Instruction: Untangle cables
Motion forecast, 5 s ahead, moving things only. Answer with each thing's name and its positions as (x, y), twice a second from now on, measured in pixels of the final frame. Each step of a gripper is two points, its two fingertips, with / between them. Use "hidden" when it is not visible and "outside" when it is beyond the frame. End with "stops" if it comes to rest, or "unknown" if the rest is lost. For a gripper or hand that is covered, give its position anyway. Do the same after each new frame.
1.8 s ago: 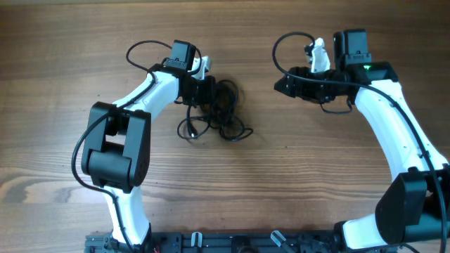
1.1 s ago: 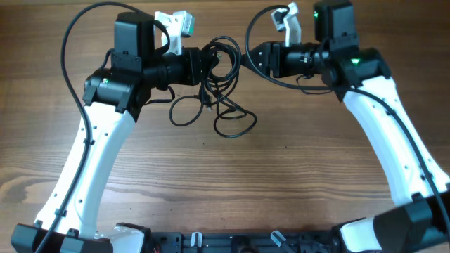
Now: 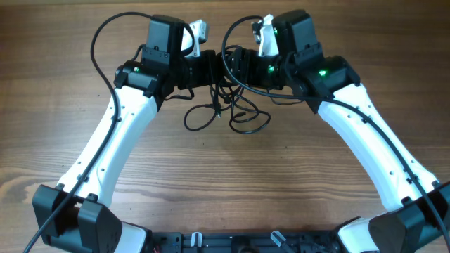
black cable with silver USB plug: (231, 93) (230, 90) (230, 86) (225, 82) (228, 91) (239, 112) (240, 112) (241, 107) (248, 90) (250, 84) (247, 75)
coiled black cable: (226, 90) (226, 87) (226, 83) (222, 79) (225, 89) (236, 111) (237, 111) (239, 105) (246, 87) (247, 81) (244, 73)
robot's left gripper: (224, 68)/(225, 68) (221, 64)/(222, 64) (228, 60)/(229, 60) (229, 46)/(229, 46) (213, 72)/(215, 71) (225, 66)/(239, 66) (244, 79)/(256, 83) (247, 77)/(248, 77) (242, 54)/(242, 54) (241, 55)/(241, 54) (239, 54)/(239, 53)
robot's right gripper: (220, 68)/(239, 73) (230, 71)/(251, 77) (236, 70)/(249, 76) (236, 64)/(247, 70) (269, 91)/(282, 96) (309, 65)/(326, 74) (309, 67)/(327, 75) (305, 68)/(322, 75) (275, 71)/(292, 75) (271, 70)/(286, 73) (254, 73)/(264, 78)

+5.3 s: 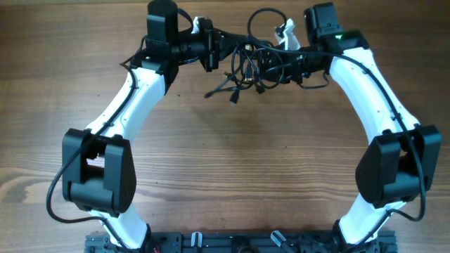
black cable with silver USB plug: (249, 72) (253, 73) (244, 78) (236, 83) (233, 85) (239, 85) (242, 86) (250, 85) (225, 81) (233, 84) (245, 80)
coiled black cable: (245, 69) (246, 70) (239, 75) (231, 80) (229, 83) (235, 83) (238, 84) (247, 81) (220, 76) (229, 79) (241, 74)
robot's left gripper: (244, 41)/(244, 40) (235, 45)/(235, 44) (225, 46)/(225, 46) (240, 59)/(240, 59) (235, 48)/(235, 48) (245, 49)/(245, 48) (246, 48)/(247, 47) (234, 67)/(235, 66) (194, 73)/(194, 73) (226, 62)/(226, 62) (234, 64)/(234, 64)
robot's right gripper: (257, 75)/(258, 75) (290, 61)/(290, 62) (307, 51)/(318, 55) (282, 56)/(294, 57) (258, 64)/(272, 65) (261, 58)/(276, 68) (248, 69)/(260, 77) (269, 72)/(270, 72) (325, 68)/(326, 68) (285, 54)/(292, 53) (255, 82)/(267, 86)

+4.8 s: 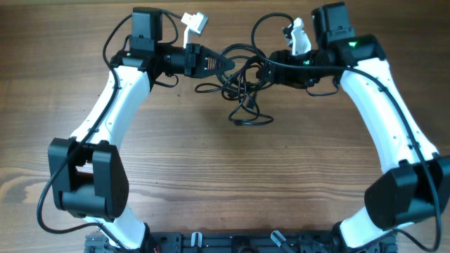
black cable with silver USB plug: (245, 87) (245, 70) (225, 59) (231, 66) (258, 86) (260, 81) (254, 79) (245, 89) (243, 93) (240, 97) (241, 91)
coiled black cable: (240, 82) (242, 63) (221, 53) (227, 60) (254, 81) (254, 76) (248, 75) (239, 88) (237, 91) (234, 94) (236, 91)
robot's left gripper: (233, 65)/(233, 65) (237, 41)/(237, 42) (218, 36)/(218, 36) (213, 45)/(213, 45) (243, 49)/(243, 49) (247, 51)/(247, 51) (237, 42)/(237, 41) (214, 79)/(214, 78) (225, 74)/(225, 74) (226, 67)/(226, 67) (226, 64)/(226, 64)
robot's right gripper: (258, 75)/(274, 79) (250, 76)/(260, 82) (272, 59)/(275, 63) (307, 59)/(310, 64) (258, 65)/(267, 42) (247, 47)/(259, 36) (258, 18)/(258, 18) (332, 5)/(332, 5) (276, 54)/(280, 56) (243, 66)/(260, 61) (238, 67)/(238, 67)

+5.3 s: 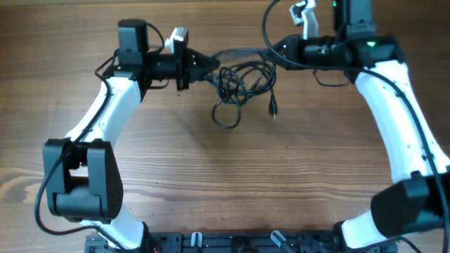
black cable with silver USB plug: (243, 84) (233, 95) (223, 106) (221, 107) (233, 94) (244, 87) (236, 94) (227, 106) (235, 105) (243, 103) (249, 102)
coiled black cable: (238, 86) (228, 94) (219, 103) (216, 104) (222, 93) (225, 87) (222, 86) (227, 95) (235, 95) (244, 95) (250, 95)
robot's left gripper: (217, 64)/(217, 64) (188, 103)/(188, 103) (205, 78)/(205, 78) (205, 78)/(205, 78) (205, 78)/(205, 78) (198, 80)/(198, 80) (205, 63)/(205, 63) (220, 70)/(220, 70) (222, 69)/(222, 69) (229, 71)/(229, 71) (255, 82)/(255, 81)
robot's right gripper: (267, 55)/(267, 55) (326, 27)/(326, 27) (238, 82)/(248, 74) (217, 101)/(223, 87) (234, 83)/(234, 83) (333, 63)/(333, 63) (315, 90)/(329, 92) (263, 65)/(274, 66) (245, 77)/(252, 78) (244, 71)/(244, 71) (273, 11)/(273, 11)

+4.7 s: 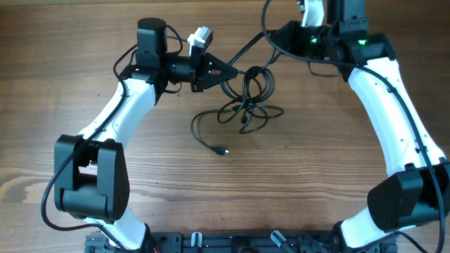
black cable with silver USB plug: (246, 102) (252, 102) (257, 102) (260, 103) (262, 101) (259, 89) (248, 80) (238, 112) (225, 116) (213, 118) (216, 116)
coiled black cable: (247, 96) (252, 95) (257, 95) (260, 96) (258, 94) (250, 86) (232, 84) (224, 116) (217, 118) (211, 120) (212, 120)
robot's left gripper: (236, 74)/(236, 74) (257, 85)/(257, 85) (251, 86)/(251, 86) (248, 85)/(248, 85) (248, 85)/(248, 85) (255, 82)/(255, 82) (231, 77)/(231, 77) (224, 119)/(224, 118) (212, 89)/(213, 89) (162, 102)/(174, 93) (148, 102)/(161, 92)
robot's right gripper: (274, 36)/(274, 36) (291, 17)/(291, 17) (297, 43)/(321, 54) (275, 69)/(292, 59) (269, 89)/(282, 83) (324, 61)/(325, 61) (391, 64)/(397, 72) (303, 79)/(313, 83) (302, 81)/(313, 85) (227, 111)/(240, 97) (223, 113)/(223, 113)

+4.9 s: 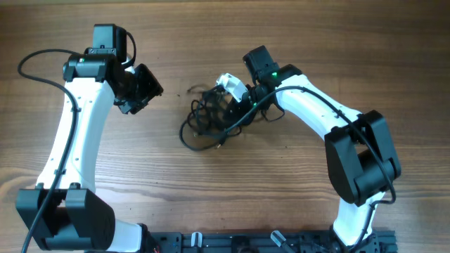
black cable with silver USB plug: (211, 118) (237, 106) (262, 93) (288, 79) (313, 58) (328, 61) (342, 71) (352, 79) (336, 70) (404, 74) (414, 82)
coiled black cable: (209, 122) (227, 113) (244, 104) (260, 95) (265, 86) (278, 89) (293, 94) (304, 100) (262, 112) (252, 110) (246, 110)
robot's left gripper: (148, 102)/(161, 91) (157, 92)/(164, 88) (222, 94)/(246, 85) (263, 96)/(287, 92) (249, 109)/(263, 106) (225, 120)/(236, 117) (267, 84)/(294, 80) (280, 107)/(304, 100) (228, 115)/(246, 117) (220, 113)/(236, 114) (198, 112)/(230, 112)
robot's right gripper: (225, 118)/(225, 117) (246, 57)/(246, 57) (273, 34)/(273, 34) (288, 43)/(288, 43) (348, 7)/(348, 7) outside (393, 6)/(393, 6) (383, 22)/(383, 22) (392, 5)/(392, 5) outside outside

